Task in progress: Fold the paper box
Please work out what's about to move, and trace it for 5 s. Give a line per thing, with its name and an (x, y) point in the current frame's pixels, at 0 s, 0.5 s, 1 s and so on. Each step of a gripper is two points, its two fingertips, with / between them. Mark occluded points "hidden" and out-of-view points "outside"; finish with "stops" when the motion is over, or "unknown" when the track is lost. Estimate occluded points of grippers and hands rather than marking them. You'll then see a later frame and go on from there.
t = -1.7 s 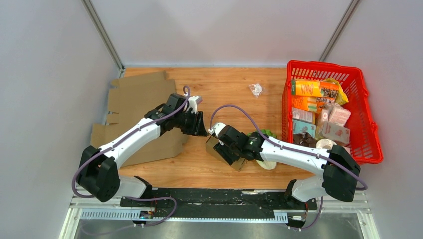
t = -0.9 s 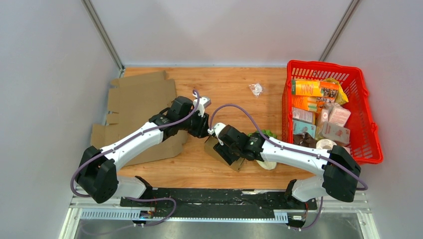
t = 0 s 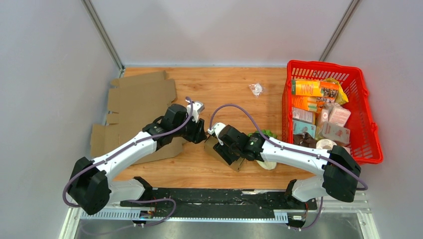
small brown cardboard box: (224, 153) (223, 152) (222, 152) (221, 151) (219, 151) (219, 151) (217, 151) (215, 150) (213, 150) stops
robot's left gripper: (200, 134)/(207, 137) (204, 132)/(208, 134) (209, 134)/(209, 134) (206, 135)/(206, 135) (204, 137)/(204, 137) (203, 138)/(203, 138) (200, 139)/(200, 139) (197, 140)/(197, 140) (194, 139)/(194, 139) stops
robot's right gripper: (225, 158)/(232, 150) (225, 158)/(232, 150) (225, 157)/(232, 149) (222, 156)/(229, 148) (221, 157)/(228, 148) (221, 157)/(227, 148) (220, 156)/(226, 147) (218, 155)/(224, 146) (220, 156)/(233, 145) (233, 153)/(241, 150) (234, 152)/(235, 152)

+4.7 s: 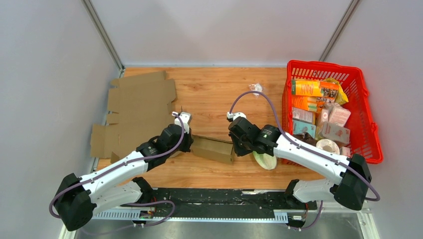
robot's left gripper: (192, 140)/(192, 140) (191, 140)/(191, 140) (192, 141)/(192, 141) (191, 141)/(191, 141) (189, 140)/(189, 140) (188, 143)/(188, 143) (185, 145)/(190, 145) (188, 146)/(191, 147) (197, 150)/(197, 150) (194, 154)/(196, 154) (195, 140)/(196, 140)
robot's right gripper: (236, 151)/(238, 151) (232, 151)/(232, 151) (230, 152)/(230, 152) (224, 153)/(234, 153) (217, 138)/(229, 153) (216, 133)/(225, 151) (218, 136)/(224, 149) (218, 139)/(223, 148) (218, 140)/(221, 146) (216, 140)/(226, 147) (219, 132)/(228, 135)

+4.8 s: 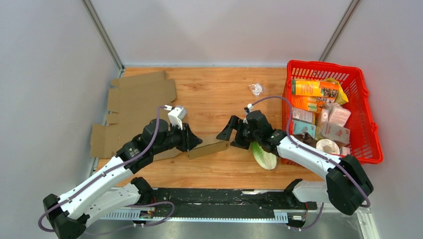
small brown cardboard box: (207, 147) (206, 146) (207, 147) (206, 153) (208, 154) (213, 135) (215, 113) (215, 99) (215, 87) stops
red basket of groceries: (330, 112) (330, 112) (330, 112) (330, 112) (330, 112) (330, 112) (328, 110) (325, 106) (322, 103) stops
robot's left gripper: (200, 139)/(202, 140) (192, 147)/(192, 147) (194, 151)/(194, 151) (185, 155)/(192, 155) (182, 159)/(189, 158) (193, 145)/(197, 144) (199, 96)/(201, 95) (200, 78)/(206, 75) (190, 79)/(199, 77) (156, 126)/(167, 124) (155, 141)/(166, 139)
robot's right gripper: (217, 137)/(230, 143) (220, 137)/(225, 137) (223, 142)/(226, 141) (224, 146)/(236, 146) (220, 152)/(229, 153) (227, 144)/(231, 144) (228, 94)/(232, 95) (223, 74)/(234, 75) (231, 81)/(248, 80) (183, 125)/(201, 120) (184, 131)/(193, 128)

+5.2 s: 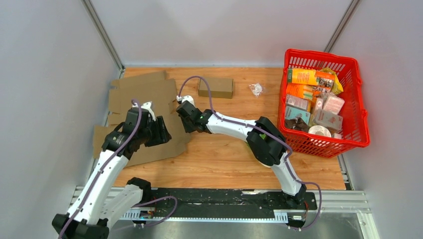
large unfolded cardboard box: (143, 119) (161, 122) (168, 123) (165, 122) (160, 119) (166, 123) (174, 129) (180, 132) (184, 128) (188, 126) (192, 122)
robot's left gripper: (161, 139)/(171, 137) (174, 136)/(183, 135) (180, 125)/(188, 123) (183, 122)/(190, 120) (179, 124)/(187, 122) (179, 85)/(188, 86) (184, 71)/(193, 78) (189, 79)/(197, 85) (189, 80)/(189, 80) (185, 82)/(185, 82) (174, 77)/(177, 77)
robot's right gripper: (189, 127)/(190, 126) (209, 103)/(219, 99) (215, 128)/(227, 128) (205, 134)/(211, 138) (204, 128)/(204, 128) (209, 100)/(209, 100) (220, 101)/(220, 101) (221, 98)/(221, 98) (222, 94)/(223, 94) (219, 96)/(224, 93) (214, 90)/(214, 90)

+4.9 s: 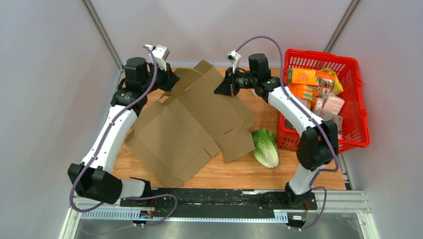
large unfolded cardboard box: (191, 123) (195, 118) (191, 118) (191, 116) (190, 117) (195, 116) (200, 118) (201, 123) (204, 131) (199, 134) (197, 135)
robot's left gripper: (178, 77)/(178, 77) (173, 64)/(179, 64) (187, 49)/(188, 49) (204, 71)/(204, 71) (179, 86)/(183, 87) (165, 94)/(173, 92) (174, 64)/(184, 65) (180, 77)/(186, 79) (177, 88)/(177, 88) (164, 99)/(164, 99) (161, 101)/(161, 101)
robot's right gripper: (216, 91)/(216, 91) (216, 86)/(216, 86) (211, 85)/(211, 85) (208, 82)/(209, 82) (210, 84)/(210, 84) (213, 81)/(213, 81) (207, 85)/(208, 85) (206, 88)/(206, 88) (200, 88)/(206, 82) (200, 85)/(219, 86) (187, 88)/(199, 103)

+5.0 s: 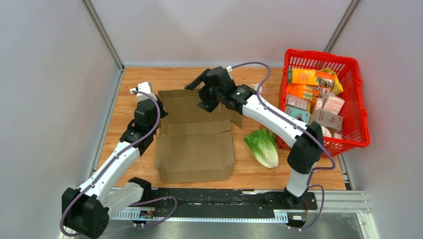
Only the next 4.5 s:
large unfolded cardboard box: (197, 135) (198, 131) (199, 127) (200, 124) (202, 125) stops
robot's left gripper: (161, 102)/(161, 102) (159, 103)/(159, 103) (160, 101)/(160, 101) (150, 111)/(158, 109) (138, 127)/(146, 123) (160, 125)/(165, 123) (164, 121)/(169, 120) (161, 124)/(167, 123) (166, 119)/(171, 118) (158, 125)/(165, 123)
robot's right gripper: (187, 87)/(198, 103) (185, 81)/(190, 93) (187, 85)/(189, 88) (186, 91)/(186, 92) (188, 91)/(188, 91) stops

